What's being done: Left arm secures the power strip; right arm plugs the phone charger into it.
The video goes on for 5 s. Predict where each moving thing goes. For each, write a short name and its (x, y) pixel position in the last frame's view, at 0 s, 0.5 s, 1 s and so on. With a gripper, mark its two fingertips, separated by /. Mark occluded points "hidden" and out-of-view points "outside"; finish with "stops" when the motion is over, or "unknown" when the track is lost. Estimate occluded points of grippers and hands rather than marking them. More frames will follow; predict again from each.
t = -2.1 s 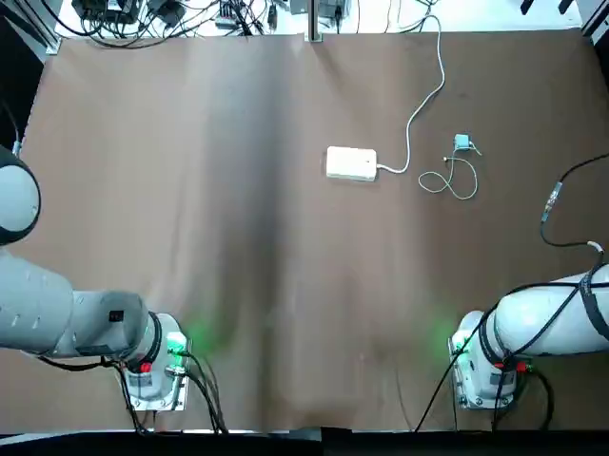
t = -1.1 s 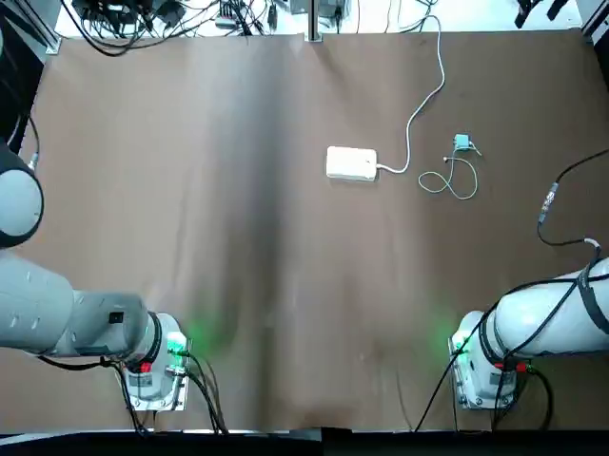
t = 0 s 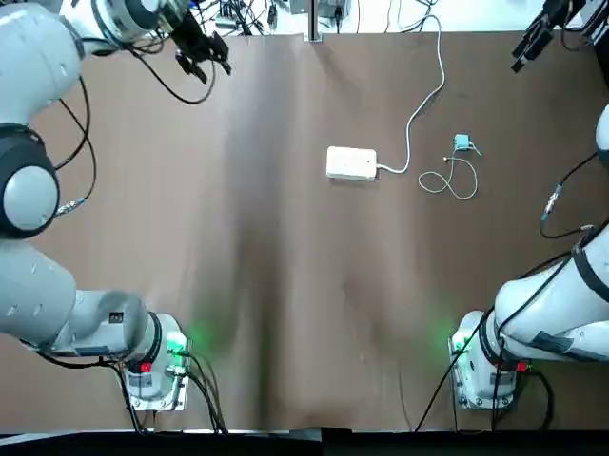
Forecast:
left gripper: (206, 82)/(229, 73) (240, 104)/(254, 97) (267, 120)/(276, 114) (292, 134)/(298, 129) (317, 148)/(320, 144) (322, 153)/(326, 149) (328, 158)/(331, 154) (332, 162)/(336, 158) (334, 164)/(337, 161) stops
right gripper: (514, 57)/(515, 71) (492, 82)/(503, 102) (481, 98)/(494, 121) (473, 111)/(485, 136) (464, 125)/(477, 152) (462, 128)/(473, 153) (460, 131)/(470, 155) (458, 133)/(467, 155) (458, 134)/(465, 153) (459, 135)/(465, 149) (462, 129)/(468, 143)

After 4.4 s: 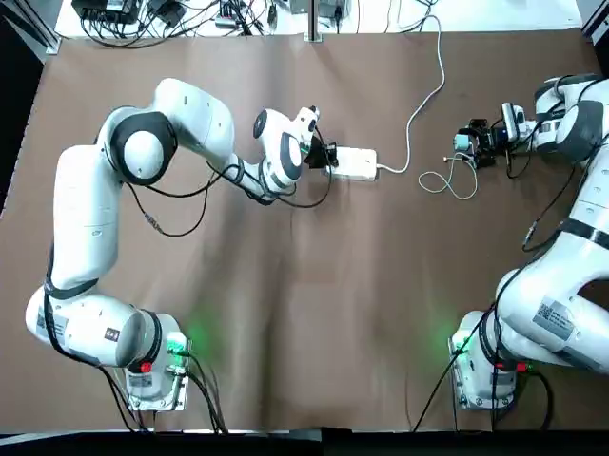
teal phone charger with white cable: (462, 142) (464, 136) (467, 130) (471, 122) (486, 87) (491, 59) (479, 48) (459, 62) (435, 98) (410, 134) (390, 152)
right gripper: (459, 136)/(464, 150) (462, 130)/(467, 144) (464, 124)/(470, 138) (468, 116)/(474, 130) (484, 81)/(489, 93) (490, 54)/(494, 63) (476, 45)/(483, 50) (453, 61)/(464, 63) (428, 95)/(442, 97) (402, 129)/(419, 131) (382, 145)/(399, 148)

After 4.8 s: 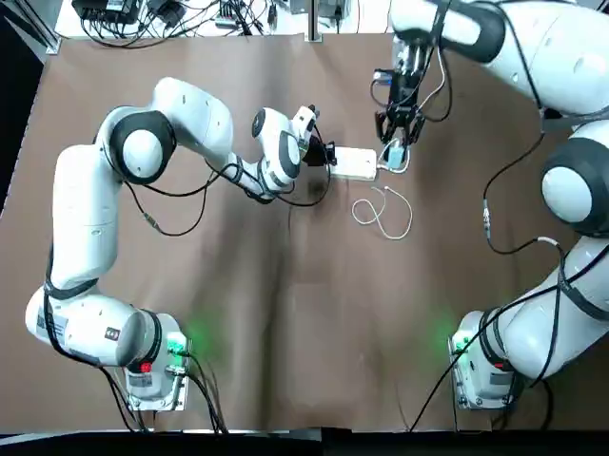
teal phone charger with white cable: (396, 156) (382, 145) (367, 135) (362, 145) (359, 153) (358, 157) stops
right gripper: (387, 149)/(405, 152) (373, 139)/(391, 142) (359, 129)/(376, 132) (354, 139)/(371, 142) (351, 147)/(368, 150) (350, 151)/(367, 154) stops

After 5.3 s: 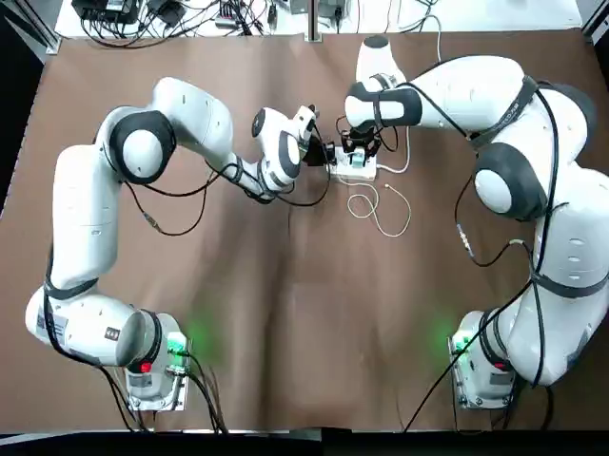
left gripper: (334, 166)/(337, 162) (334, 166)/(337, 162) (334, 166)/(337, 162) (334, 166)/(337, 162) (334, 166)/(337, 162) (334, 166)/(337, 162) (333, 164)/(336, 160) (329, 152)/(332, 148) (306, 127)/(309, 123) (259, 88)/(262, 85) (206, 50)/(210, 48)
right gripper: (349, 155)/(366, 158) (349, 155)/(366, 158) (348, 156)/(366, 159) (348, 156)/(367, 159) (348, 152)/(372, 156) (361, 121)/(389, 126) (403, 70)/(433, 79) (461, 35)/(491, 44) outside (522, 3)/(559, 8) (523, 2)/(560, 7)

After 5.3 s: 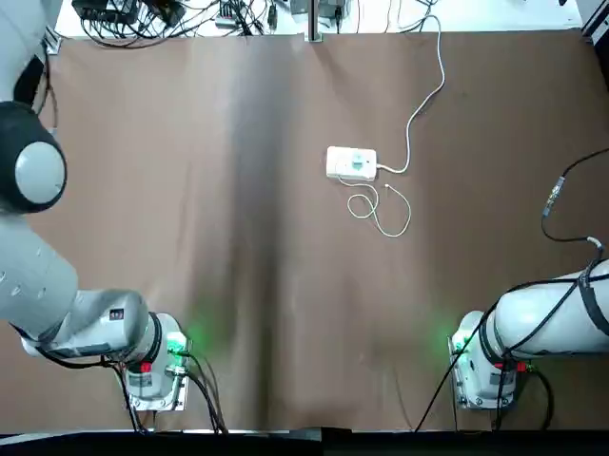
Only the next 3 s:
left gripper: (171, 27)/(175, 25) outside outside outside (96, 16)/(127, 15) stops

